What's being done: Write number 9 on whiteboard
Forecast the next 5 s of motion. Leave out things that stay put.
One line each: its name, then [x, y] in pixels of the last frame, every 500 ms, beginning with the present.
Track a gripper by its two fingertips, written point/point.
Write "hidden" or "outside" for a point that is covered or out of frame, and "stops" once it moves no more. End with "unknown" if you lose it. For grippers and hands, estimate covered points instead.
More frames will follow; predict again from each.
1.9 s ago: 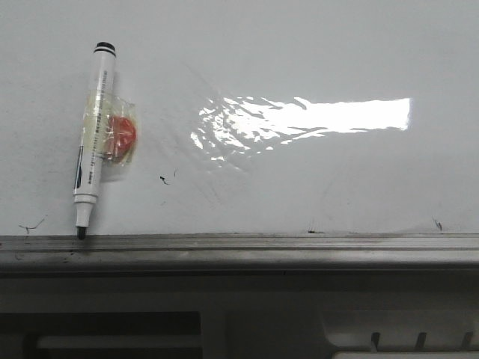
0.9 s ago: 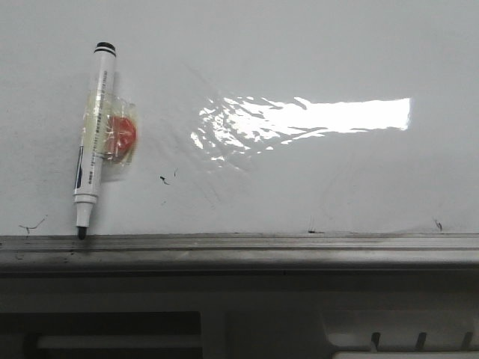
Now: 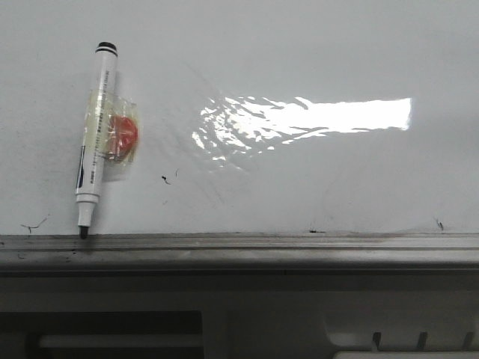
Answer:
white marker with taped red magnet: [100, 136] [100, 136] [102, 122] [125, 77] [171, 37] [200, 34] [346, 24] hidden hidden [328, 25] [336, 54]
left gripper: outside [25, 126]/[0, 138] [80, 156]/[52, 152] [132, 153]/[106, 144] [184, 124]/[153, 120] [184, 126]/[153, 121] outside outside outside outside outside

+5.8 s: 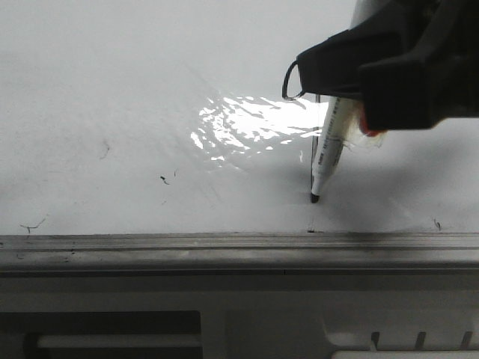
white marker with taped red magnet: [349, 101] [304, 79] [260, 57] [255, 62] [244, 88] [188, 85] [150, 80] [168, 85] [173, 86] stops
left gripper: outside outside [269, 79]/[236, 82] [262, 86]/[230, 88] [245, 136]/[213, 130] [193, 131]/[168, 125] [160, 118]/[138, 112] [178, 116]/[154, 112] [184, 114]/[158, 114] [189, 85]/[129, 105] outside

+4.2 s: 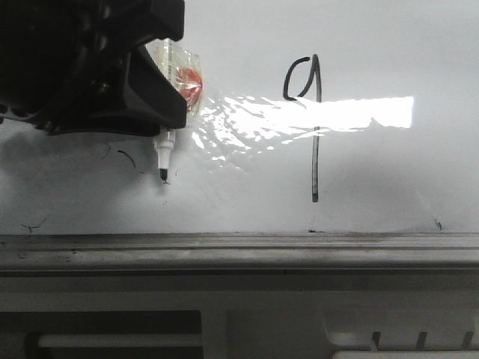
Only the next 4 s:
left gripper: [185, 114]/[158, 116] [192, 66]/[110, 97] outside outside outside outside outside outside outside

